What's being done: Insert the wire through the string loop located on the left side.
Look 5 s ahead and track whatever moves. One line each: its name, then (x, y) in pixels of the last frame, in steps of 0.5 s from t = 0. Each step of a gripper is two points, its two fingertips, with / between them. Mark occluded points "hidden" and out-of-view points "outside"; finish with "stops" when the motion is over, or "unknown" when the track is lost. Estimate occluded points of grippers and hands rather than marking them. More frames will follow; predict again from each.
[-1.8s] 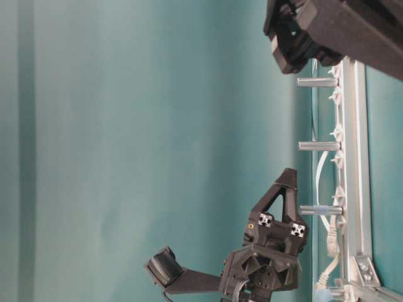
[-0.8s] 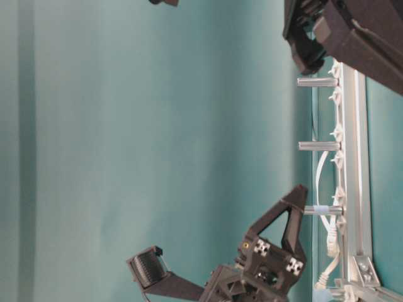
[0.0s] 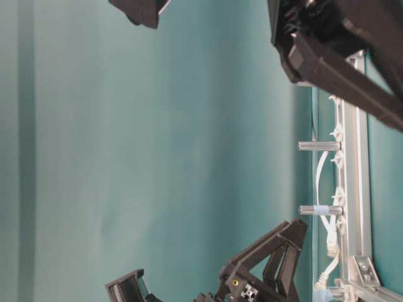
left gripper: (303, 222)/(288, 223) (320, 231)/(300, 230) (323, 249)/(305, 247) (327, 272)/(311, 268) (311, 301)/(305, 298) outside outside outside outside outside outside

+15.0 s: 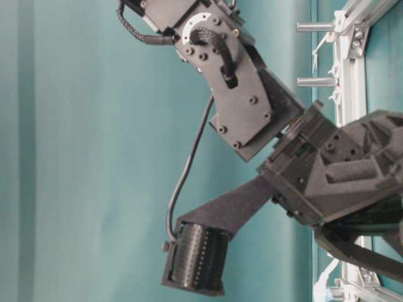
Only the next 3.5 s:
right gripper: outside outside outside outside outside outside (392, 274)/(336, 259) (350, 246)/(304, 232)

